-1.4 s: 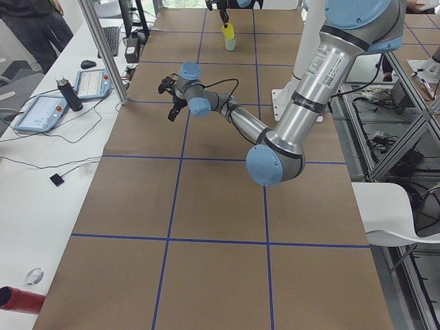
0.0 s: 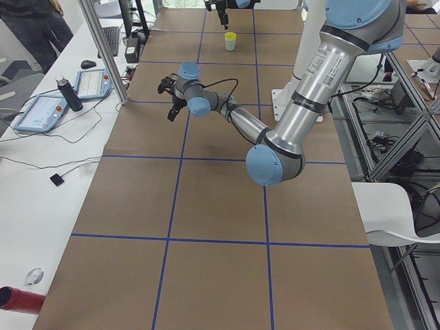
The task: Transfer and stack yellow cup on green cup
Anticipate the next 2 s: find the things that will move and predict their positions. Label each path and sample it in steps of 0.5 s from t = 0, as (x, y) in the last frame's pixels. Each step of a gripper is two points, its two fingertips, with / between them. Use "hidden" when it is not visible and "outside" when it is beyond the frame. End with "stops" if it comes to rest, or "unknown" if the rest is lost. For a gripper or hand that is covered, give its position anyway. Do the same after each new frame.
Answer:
robot's left gripper: (171, 121)/(180, 109) (150, 136)/(161, 124) (134, 169)/(147, 154) (161, 221)/(170, 200) (170, 228)/(177, 205)
robot's right gripper: (226, 29)/(223, 24) (223, 22)/(219, 17) (219, 15)/(217, 10) (218, 9)/(217, 3) (218, 4)/outside

